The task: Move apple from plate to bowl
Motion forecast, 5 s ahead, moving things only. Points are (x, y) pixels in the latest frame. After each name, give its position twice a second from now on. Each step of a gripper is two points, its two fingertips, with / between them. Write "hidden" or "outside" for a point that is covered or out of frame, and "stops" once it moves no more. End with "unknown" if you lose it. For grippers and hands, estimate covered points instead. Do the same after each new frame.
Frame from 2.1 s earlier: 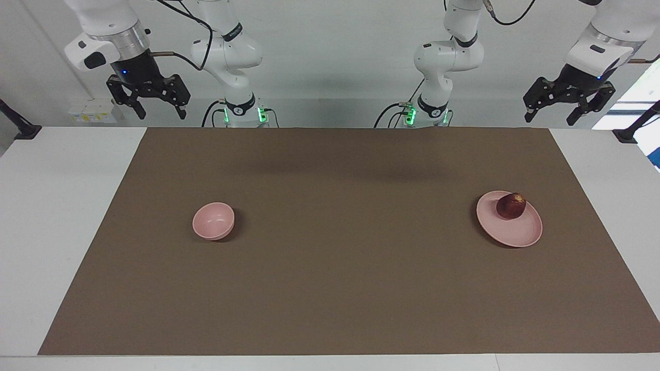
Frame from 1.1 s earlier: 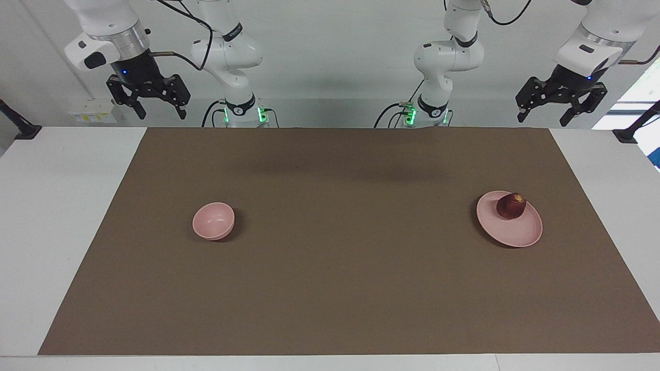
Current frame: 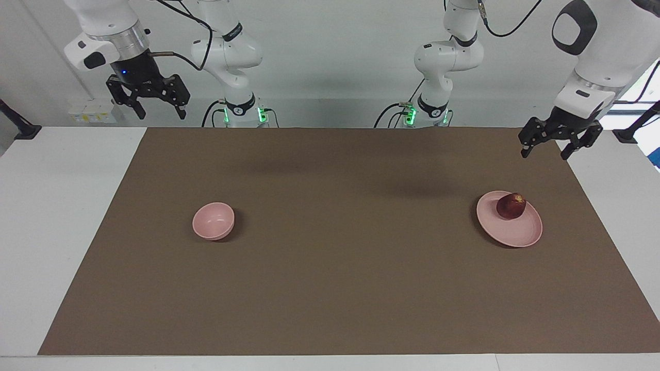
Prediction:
red apple: (511, 206) (511, 206) (511, 206) (511, 206) (512, 208) (509, 208) (436, 200) (372, 181) (331, 167) (313, 158) (312, 157)
robot's left gripper: (526, 157)/(563, 158) (524, 184)/(558, 187) (512, 200)/(542, 204) (503, 202)/(532, 206) (505, 206)/(526, 209) (503, 204)/(525, 207) (430, 194)/(450, 200) (364, 172)/(382, 182) (324, 157)/(340, 169) (310, 148)/(326, 161) (309, 147)/(325, 160)
robot's right gripper: (144, 116)/(182, 116) (142, 116)/(179, 116) (143, 116)/(181, 116) (147, 115)/(185, 115) (152, 116)/(190, 115) (157, 116)/(196, 115) (176, 117)/(212, 113) (212, 141)/(244, 135) (257, 158)/(280, 161) (272, 155)/(284, 169) (287, 151)/(299, 167)

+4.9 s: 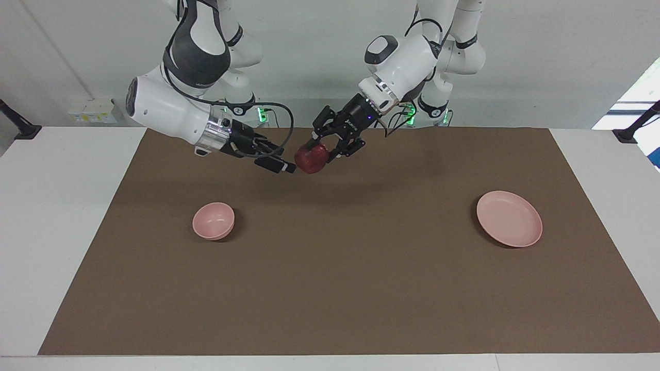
red apple: (311, 158) (312, 157) (314, 157) (316, 157) (305, 160) (267, 173) (230, 205) (214, 220) stops
robot's left gripper: (309, 147)/(325, 160) (308, 146)/(324, 160) (308, 146)/(324, 160) (309, 147)/(326, 160) (308, 142)/(331, 161) (345, 165)/(368, 180) (418, 184)/(449, 192) (486, 137)/(525, 142) (509, 115)/(548, 118) (501, 100)/(541, 104) (509, 100)/(548, 103)
robot's right gripper: (283, 153)/(294, 169) (294, 153)/(306, 169) (305, 153)/(318, 168) (308, 154)/(319, 167) (301, 157)/(312, 168) (257, 175)/(275, 179) (220, 209)/(243, 208) (202, 222)/(225, 220) stops

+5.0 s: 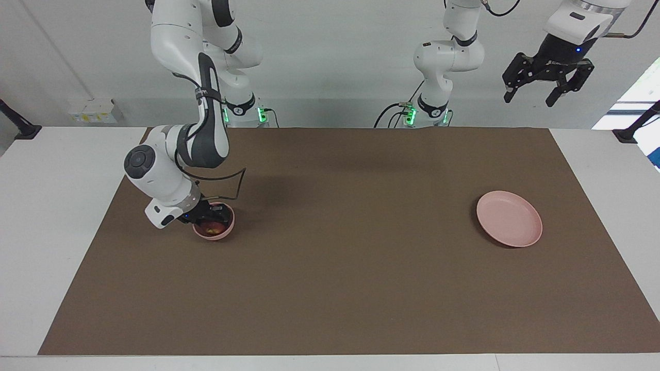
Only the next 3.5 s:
robot's right gripper: (203, 225)/(225, 223) (203, 225)/(226, 223) (200, 224)/(227, 223) (190, 223)/(221, 220) (177, 194)/(211, 190) (155, 149)/(193, 146) (148, 116)/(187, 115) (145, 119)/(184, 119)

